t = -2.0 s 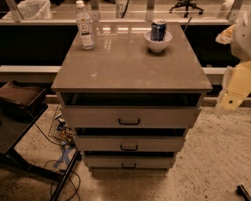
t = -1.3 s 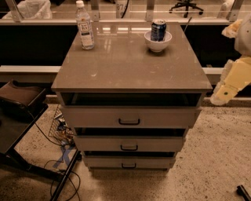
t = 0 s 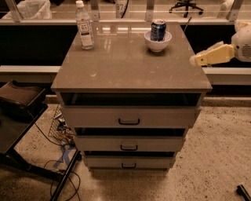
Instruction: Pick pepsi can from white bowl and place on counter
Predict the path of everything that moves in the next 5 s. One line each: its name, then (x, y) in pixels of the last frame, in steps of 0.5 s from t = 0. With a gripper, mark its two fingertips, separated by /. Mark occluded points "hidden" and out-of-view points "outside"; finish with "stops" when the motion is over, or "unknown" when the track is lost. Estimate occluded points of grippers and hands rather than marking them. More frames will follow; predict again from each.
robot gripper with yellow fingers: (192, 62)/(191, 58) (190, 55)/(190, 51) (178, 48)/(178, 45) (159, 42)/(160, 38) (141, 36)/(142, 32) (134, 33)/(135, 29) (129, 31)/(131, 28) (136, 33)/(141, 27) (142, 32)/(151, 24) (144, 30)/(154, 22) (145, 29)/(155, 22)

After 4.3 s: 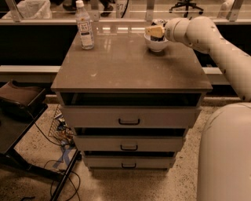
blue pepsi can: (158, 33) (158, 32) (157, 32) (157, 30) (159, 21) (162, 19) (158, 26) (157, 37) (158, 47) (158, 50) (158, 53)
robot gripper with yellow fingers: (144, 30)/(154, 22) (145, 30)/(155, 22) (146, 29)/(155, 22) (147, 26)/(156, 19) (148, 17)/(158, 10) (150, 15)/(161, 7) (147, 22)/(158, 13) (145, 34)/(156, 24) (146, 44)/(157, 35) (147, 47)/(158, 38) (148, 50)/(159, 41)

